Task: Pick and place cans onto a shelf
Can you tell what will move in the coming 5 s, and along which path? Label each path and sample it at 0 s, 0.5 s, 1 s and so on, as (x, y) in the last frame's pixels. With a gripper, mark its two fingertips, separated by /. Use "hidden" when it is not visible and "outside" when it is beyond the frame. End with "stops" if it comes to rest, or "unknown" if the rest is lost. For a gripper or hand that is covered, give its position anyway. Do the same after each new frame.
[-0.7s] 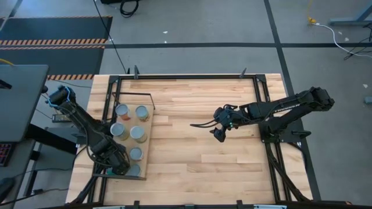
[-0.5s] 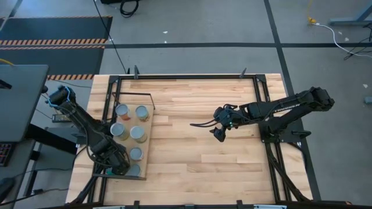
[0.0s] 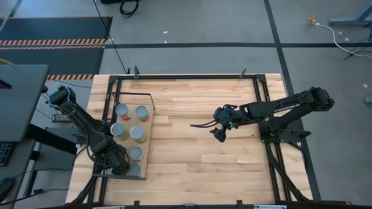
robot's left gripper: (105, 169)/(117, 176) (103, 169)/(115, 176) (110, 173)/(111, 173) (113, 173)/(114, 173) (116, 169)/(116, 170) (115, 171)/(115, 171) (136, 161)/(136, 161) (166, 132)/(166, 132) (169, 113)/(169, 113) (168, 107)/(168, 108) (139, 98)/(140, 99)
robot's right gripper: (210, 132)/(215, 121) (210, 132)/(215, 121) (210, 133)/(215, 122) (211, 134)/(216, 123) (213, 134)/(217, 123) (215, 135)/(218, 123) (209, 129)/(210, 116) (207, 127)/(205, 112) (207, 123)/(206, 117) (202, 119)/(201, 114) (214, 111)/(213, 106)

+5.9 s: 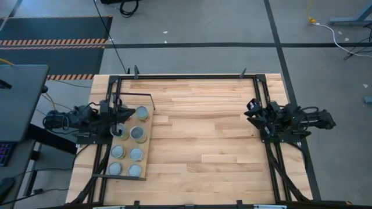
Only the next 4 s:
robot's left gripper: (135, 110)/(135, 111) (137, 115)/(137, 116) (135, 127)/(134, 128) (133, 145)/(132, 146) stops
robot's right gripper: (246, 118)/(243, 113) (238, 122)/(236, 118) (236, 118)/(234, 114) stops

